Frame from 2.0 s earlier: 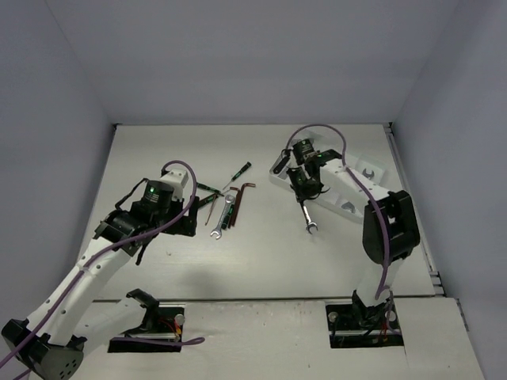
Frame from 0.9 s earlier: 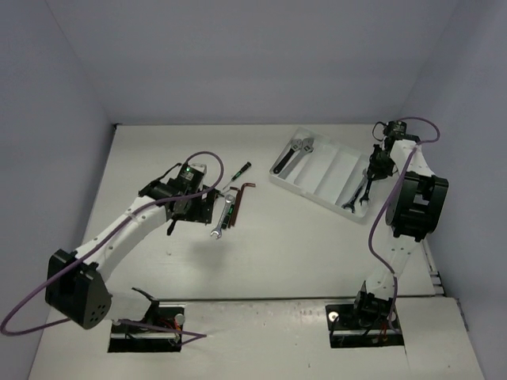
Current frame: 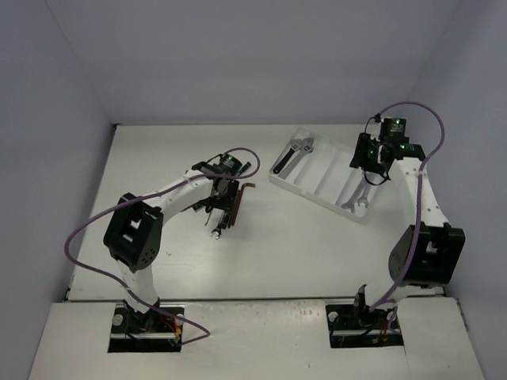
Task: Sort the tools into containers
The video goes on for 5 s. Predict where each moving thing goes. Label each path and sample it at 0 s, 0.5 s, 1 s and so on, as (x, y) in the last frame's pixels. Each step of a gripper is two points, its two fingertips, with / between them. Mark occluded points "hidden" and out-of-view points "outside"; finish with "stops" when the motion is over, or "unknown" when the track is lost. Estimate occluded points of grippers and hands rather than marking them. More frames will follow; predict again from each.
silver open-end wrench: (223, 217) (223, 217) (223, 217) (223, 217) (224, 217) (225, 216) (223, 218) (221, 218) (225, 210) (232, 199) (238, 190)
robot's left gripper: (209, 207)/(224, 210) (211, 208)/(225, 212) (215, 210)/(229, 214) (220, 212)/(230, 214) (224, 212)/(230, 214) (225, 213)/(228, 213) (223, 215)/(227, 215) (220, 216)/(224, 217) (221, 209)/(225, 209) (231, 193)/(235, 193) (237, 185)/(241, 185)
robot's right gripper: (352, 165)/(364, 168) (346, 183)/(360, 186) (345, 186)/(358, 189) (343, 188)/(357, 191) (342, 188)/(356, 191) (335, 188)/(349, 191) (306, 188)/(319, 189) (273, 188)/(285, 188) (251, 196)/(262, 194) (236, 207)/(247, 204) (232, 201)/(243, 199)

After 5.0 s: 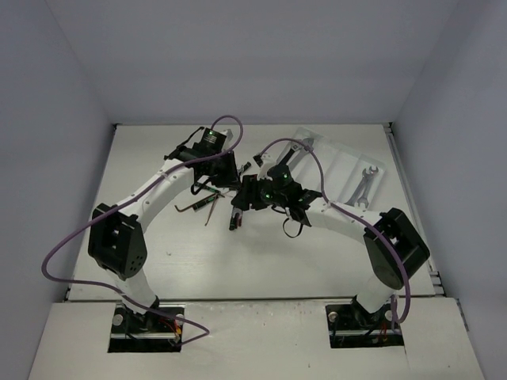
silver open-end wrench: (238, 190) (243, 188) (311, 174) (370, 191) (367, 196) stops
large copper hex key: (242, 203) (242, 203) (242, 203) (242, 203) (242, 203) (242, 203) (242, 203) (245, 203) (261, 201) (305, 167) (324, 175)
robot's left gripper: (237, 186)/(240, 185) (240, 183)/(243, 182) (217, 179)/(236, 176) (180, 204)/(204, 204) (165, 210)/(194, 210) (161, 216)/(190, 216) (159, 220)/(188, 220) (158, 223)/(187, 223) stops
robot's right gripper: (232, 202)/(243, 199) (238, 196)/(240, 195) (286, 186)/(289, 186) (366, 189)/(368, 190) (355, 180)/(366, 186) (265, 175)/(277, 176) (240, 196)/(249, 196) (240, 197)/(248, 197) (257, 202)/(259, 202) (323, 151)/(326, 153) (328, 174)/(331, 175)

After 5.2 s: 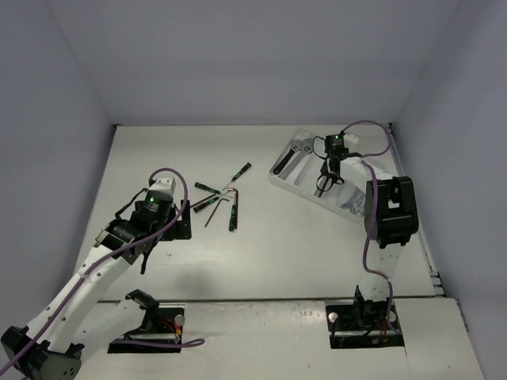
medium brown hex key: (237, 206) (237, 206) (237, 206) (237, 206) (237, 206) (251, 198) (278, 186) (319, 178) (331, 176) stops
black and green screwdriver: (234, 212) (234, 212) (234, 212) (234, 212) (229, 212) (226, 211) stops
robot's left gripper: (158, 227)/(187, 226) (159, 228)/(188, 228) (159, 228)/(188, 228) (160, 228)/(189, 228) (159, 230)/(188, 229) (159, 230)/(188, 229) (161, 230)/(190, 230) (166, 227)/(194, 228) (174, 223)/(201, 225) (201, 208)/(212, 211) (213, 206)/(219, 208)
robot's right gripper: (329, 173)/(331, 174) (331, 173)/(338, 176) (289, 160)/(300, 161) (238, 196)/(248, 195) (235, 198)/(243, 197) (242, 197)/(244, 197) (288, 162)/(290, 162) (339, 162)/(341, 163) (337, 167)/(343, 170) (344, 156)/(352, 159) (338, 180)/(346, 183)

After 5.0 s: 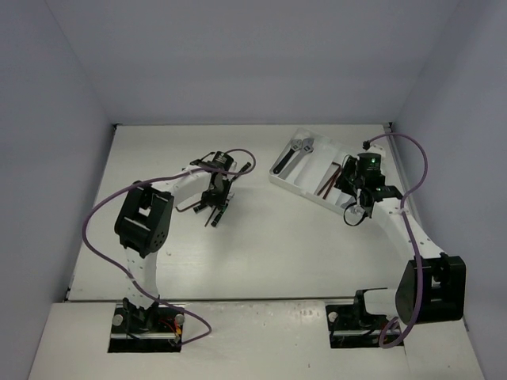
small brown hex key: (215, 211) (218, 209) (229, 193) (250, 168) (263, 167) (264, 168) (277, 168) (315, 167) (335, 181) stops
black and green screwdriver: (223, 210) (225, 210) (229, 212) (235, 214) stops
robot's left gripper: (213, 206)/(219, 208) (218, 208)/(220, 208) (229, 178)/(231, 178) (254, 164)/(256, 163) (262, 164)/(264, 164) (264, 165)/(266, 164) (256, 169)/(270, 164) (226, 173)/(245, 174) (192, 187)/(212, 189) (182, 191)/(199, 191) (173, 206)/(184, 199)
robot's right gripper: (338, 180)/(346, 183) (337, 179)/(345, 182) (300, 177)/(308, 178) (264, 173)/(275, 171) (257, 175)/(267, 174) (263, 173)/(265, 173) (270, 175)/(272, 174) (327, 167)/(329, 168) (331, 181)/(336, 184) (336, 161)/(346, 165) (333, 179)/(344, 184)

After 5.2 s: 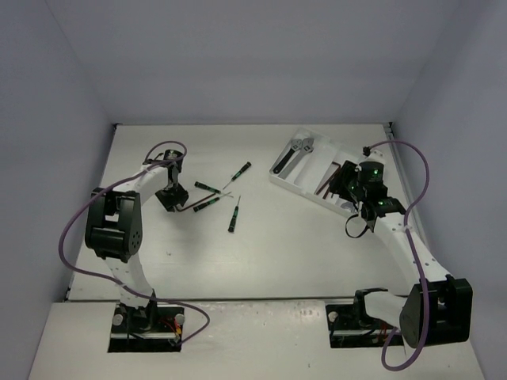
long brown hex key: (195, 203) (195, 202) (196, 197) (208, 187) (227, 192) (230, 197) (259, 193) (307, 184) (327, 180) stops
robot's left gripper: (173, 210)/(180, 205) (171, 211)/(178, 206) (173, 208)/(175, 207) (184, 183)/(187, 183) (202, 179)/(204, 180) (207, 180)/(210, 180) (189, 173)/(211, 177) (179, 189)/(204, 191) (177, 204)/(202, 205) (188, 208)/(212, 211) (218, 218)/(235, 222)
robot's right gripper: (331, 182)/(342, 187) (329, 184)/(341, 188) (328, 185)/(339, 188) (282, 176)/(294, 171) (239, 195)/(249, 185) (227, 201)/(233, 194) (236, 195)/(237, 193) (315, 179)/(318, 180) (328, 181)/(331, 183) (327, 162)/(340, 169) (331, 172)/(345, 178)

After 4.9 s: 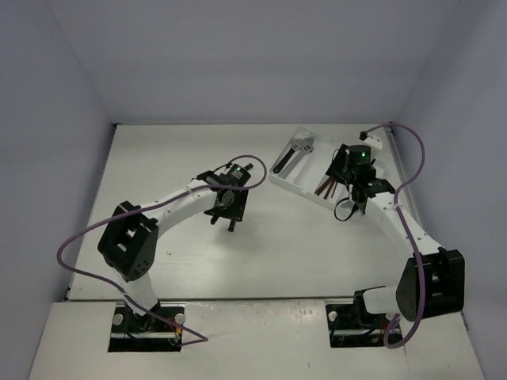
black and green screwdriver: (234, 214) (241, 207) (270, 182) (305, 166) (313, 177) stops
black and green screwdriver: hidden hidden hidden hidden hidden (212, 202) (212, 202) (212, 202) (215, 205) (218, 208) (232, 215)
robot's left gripper: (216, 215)/(234, 219) (232, 222)/(236, 223) (267, 182)/(271, 183) (304, 180)/(308, 183) (300, 173)/(313, 181) (236, 147)/(253, 152) (153, 188)/(173, 188) (136, 202)/(158, 200) (139, 210)/(161, 208) (140, 213)/(162, 211) (142, 214)/(163, 212)
robot's right gripper: (331, 167)/(345, 173) (337, 176)/(352, 182) (337, 184)/(352, 191) (336, 196)/(351, 202) (335, 200)/(351, 205) (314, 188)/(331, 189) (245, 193)/(263, 194) (215, 195)/(230, 200) (213, 195)/(226, 200) (224, 203)/(234, 204) (238, 203)/(240, 203)

